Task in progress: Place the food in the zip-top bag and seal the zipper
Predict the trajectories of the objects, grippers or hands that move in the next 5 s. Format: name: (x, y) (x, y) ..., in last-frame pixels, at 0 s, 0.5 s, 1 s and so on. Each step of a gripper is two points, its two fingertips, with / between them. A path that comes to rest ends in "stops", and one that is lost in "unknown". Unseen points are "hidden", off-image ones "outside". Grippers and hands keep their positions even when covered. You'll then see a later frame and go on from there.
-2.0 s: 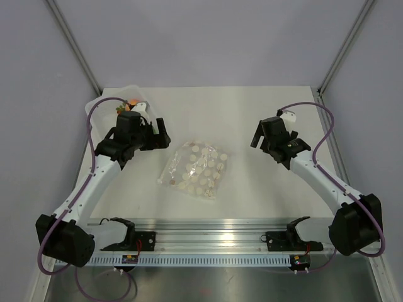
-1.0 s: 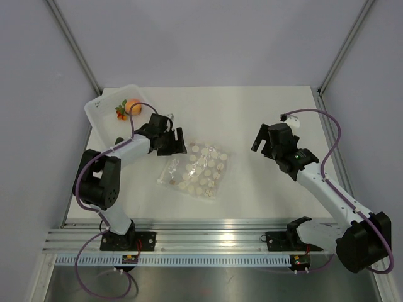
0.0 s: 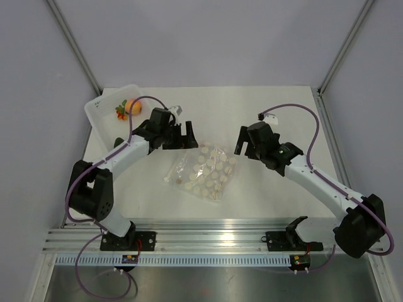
clear polka-dot zip-top bag: (203, 172) (218, 176) (226, 178) (228, 180) (231, 181) (236, 182) (243, 182) (245, 183) (244, 181) (241, 171) (243, 171)
robot's left gripper: (180, 147)/(197, 146) (189, 158)/(197, 157) (210, 167)/(210, 167) (201, 157)/(216, 158) (205, 166)/(218, 167) (214, 167)/(214, 167) (223, 165)/(223, 165) (227, 166)/(227, 166) (215, 161)/(222, 161) (215, 163)/(224, 164) (223, 168)/(223, 168)
robot's right gripper: (238, 147)/(259, 151) (238, 147)/(259, 152) (231, 149)/(252, 154) (229, 149)/(251, 152) (239, 144)/(260, 149) (237, 147)/(258, 153) (227, 151)/(247, 159) (229, 156)/(236, 158) (233, 155)/(233, 155) (228, 153)/(228, 153) (234, 156)/(239, 156)

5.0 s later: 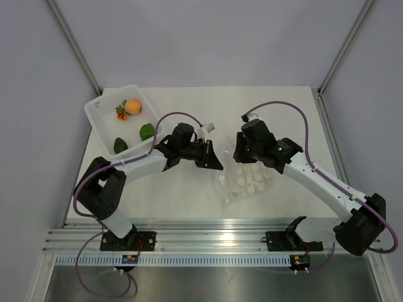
clear polka-dot zip-top bag: (243, 171) (244, 167) (243, 163) (242, 158) (238, 155) (233, 152) (227, 150) (225, 150) (221, 149) (204, 143) (201, 143)
green bell pepper: (147, 131) (147, 131) (147, 131) (147, 131) (147, 131) (147, 131) (147, 131) (147, 131) (145, 129) (153, 121) (172, 132)
robot's left gripper: (223, 168)/(223, 168) (225, 163)/(225, 163) (226, 162)/(226, 162) (219, 160)/(219, 160) (211, 158)/(215, 159) (178, 129)/(186, 128) (138, 126)/(155, 118) (141, 138)/(156, 131) (139, 137)/(152, 131) (145, 125)/(159, 120) (170, 139)/(182, 136)
robot's right gripper: (234, 156)/(239, 156) (227, 158)/(242, 158) (234, 160)/(234, 160) (245, 143)/(245, 143) (244, 146)/(244, 146) (232, 143)/(232, 143) (223, 141)/(223, 141) (220, 142)/(220, 142) (219, 143)/(219, 143) (192, 136)/(192, 136) (185, 138)/(185, 138)

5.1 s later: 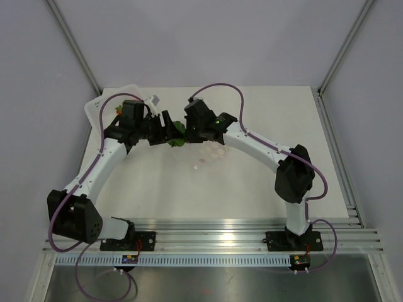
green bell pepper: (176, 134) (180, 135) (191, 151) (211, 148) (215, 149) (215, 150) (215, 150) (215, 150) (214, 146) (215, 145) (207, 149)
dark green avocado: hidden hidden hidden (120, 145) (120, 145) (121, 145) (122, 145) (129, 135) (147, 123) (175, 131) (182, 136)
robot's left gripper: (170, 140)/(183, 136) (173, 141)/(185, 138) (177, 149)/(194, 147) (168, 137)/(176, 138) (120, 138)/(137, 131) (114, 147)/(132, 141) (119, 151)/(133, 146) (122, 139)/(134, 134) (143, 124)/(157, 121) (174, 136)/(185, 133) (182, 140)/(192, 136)
robot's right gripper: (186, 140)/(186, 140) (189, 135)/(189, 135) (190, 137)/(190, 137) (198, 137)/(198, 137) (203, 135)/(203, 135) (202, 137)/(202, 137) (202, 137)/(202, 137) (202, 137)/(202, 137) (193, 132)/(193, 132) (193, 133)/(193, 133) (194, 129)/(194, 129)

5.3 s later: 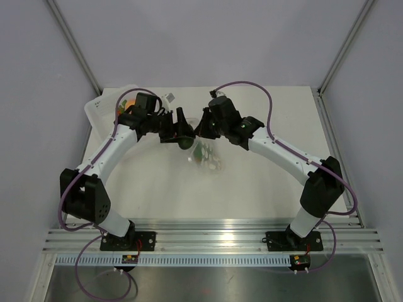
green bell pepper: (202, 152) (207, 153) (207, 153) (207, 153) (207, 153) (207, 153) (207, 153) (207, 152) (207, 151) (209, 152) (211, 153)
dark green avocado: (186, 138) (200, 155) (202, 157) (202, 157) (202, 157) (202, 157) (202, 157) (202, 156) (202, 155) (204, 156) (205, 157)
orange peach: (133, 107) hidden (133, 107) (133, 107) (133, 107) (133, 107) (135, 108) (157, 118) (177, 129) (189, 139) (196, 146)
robot's left gripper: (182, 140)/(195, 136) (171, 125)/(184, 124) (127, 118)/(142, 108) (122, 113)/(133, 101) (124, 112)/(135, 100) (128, 111)/(136, 101) (126, 111)/(136, 101) (150, 121)/(163, 114) (167, 128)/(180, 125) (176, 140)/(194, 137) (138, 115)/(152, 108)

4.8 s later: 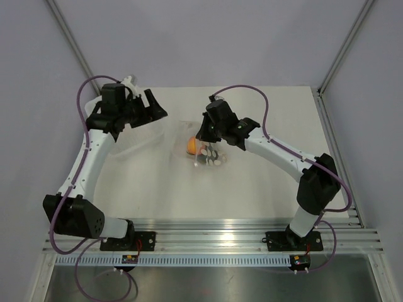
small red-orange fruit cluster with leaves: hidden hidden (125, 111) (125, 111) (126, 111) (128, 112) (129, 112) (127, 111) (124, 111) (141, 112) (173, 125)
robot's left gripper: (151, 119)/(167, 114) (123, 116)/(134, 110) (116, 111)/(123, 105) (117, 114)/(122, 110) (120, 118)/(124, 115) (121, 120)/(126, 116) (124, 119)/(128, 116) (125, 120)/(128, 119) (121, 108)/(124, 106) (137, 107)/(140, 105) (169, 123)/(173, 122)

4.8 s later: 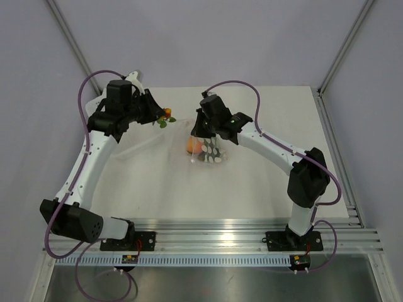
clear polka-dot zip-top bag: (199, 142) (200, 142) (203, 143) (203, 145) (207, 145) (210, 145) (213, 147) (213, 145) (212, 145) (212, 147) (215, 147)
green bell pepper: (211, 147) (211, 147) (213, 148) (215, 149) (211, 144) (208, 139) (209, 141) (211, 139) (211, 139) (211, 148) (219, 160)
orange peach: (195, 145) (195, 146) (198, 147) (200, 147) (205, 148) (209, 150) (210, 149) (211, 147) (211, 147) (212, 153) (212, 159)
small red-orange fruit cluster with leaves: (165, 117) (188, 140) (192, 152) (199, 156) (207, 158) (215, 161) (213, 159) (213, 157) (214, 157) (220, 163) (225, 165)
robot's left gripper: (160, 114)/(164, 113) (187, 136)/(191, 136) (182, 143)/(199, 141) (178, 133)/(185, 133) (179, 144)/(189, 144) (198, 126)/(198, 126) (203, 126)/(203, 126) (203, 122)/(203, 122) (203, 122)/(203, 122) (193, 130)/(198, 128) (179, 123)/(193, 127)
robot's right gripper: (193, 133)/(193, 133) (193, 133)/(193, 133) (196, 134)/(196, 134) (197, 135)/(197, 135) (200, 135)/(200, 135) (218, 140)/(231, 134) (236, 170)/(248, 161) (226, 174)/(234, 166) (220, 172)/(224, 168) (227, 163)/(228, 162) (232, 149)/(233, 148)

